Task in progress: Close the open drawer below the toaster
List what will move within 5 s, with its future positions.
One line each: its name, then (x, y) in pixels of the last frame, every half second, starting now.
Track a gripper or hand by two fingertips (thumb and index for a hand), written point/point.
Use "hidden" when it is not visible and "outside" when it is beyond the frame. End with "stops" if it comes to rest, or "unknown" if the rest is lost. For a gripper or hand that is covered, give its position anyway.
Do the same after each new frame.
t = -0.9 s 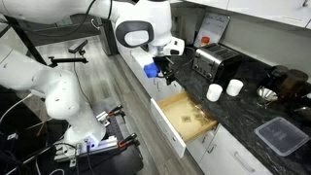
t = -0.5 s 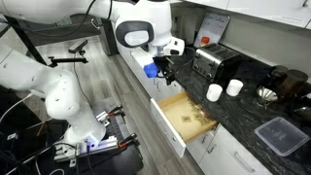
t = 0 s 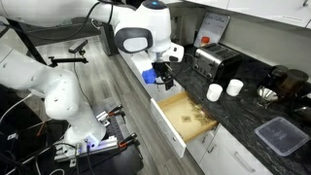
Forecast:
wooden drawer with white front: (182, 121) (182, 121) (182, 121) (182, 121) (182, 121) (182, 121) (182, 121) (182, 121) (182, 121) (185, 119) (190, 117)
human hand on the left: outside outside outside outside outside outside outside outside (0, 51)/(4, 50) (4, 46)/(11, 44) (8, 42)/(16, 38)
human hand on the right: outside outside outside (21, 88)/(23, 94) (21, 88)/(23, 95) (21, 88)/(23, 94) (21, 87)/(24, 93) (20, 85)/(23, 92) (18, 84)/(19, 91) stops
gripper: (168, 89)/(159, 78) (162, 106)/(154, 93) (158, 117)/(150, 106) (157, 123)/(149, 112) (157, 124)/(149, 112) (159, 126)/(151, 116) (159, 127)/(151, 118) (163, 128)/(156, 119) (166, 127)/(159, 118) (172, 125)/(164, 116) (180, 121)/(172, 113)

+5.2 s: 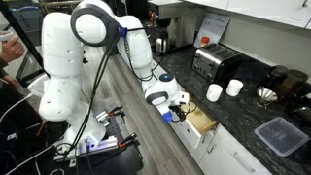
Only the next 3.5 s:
wooden drawer with white front: (192, 116) (197, 114) (201, 113) (204, 112) stops
human hand on the left: (10, 41)/(18, 36) (15, 37)/(23, 32) (20, 32)/(27, 27) (22, 29)/(28, 24) (23, 27)/(28, 22) outside outside outside
gripper: (182, 120)/(174, 112) (189, 116)/(181, 108) (194, 114)/(185, 106) (198, 111)/(189, 104) (202, 109)/(193, 102) (193, 109)/(185, 101) (176, 113)/(168, 103) (164, 105)/(156, 95)

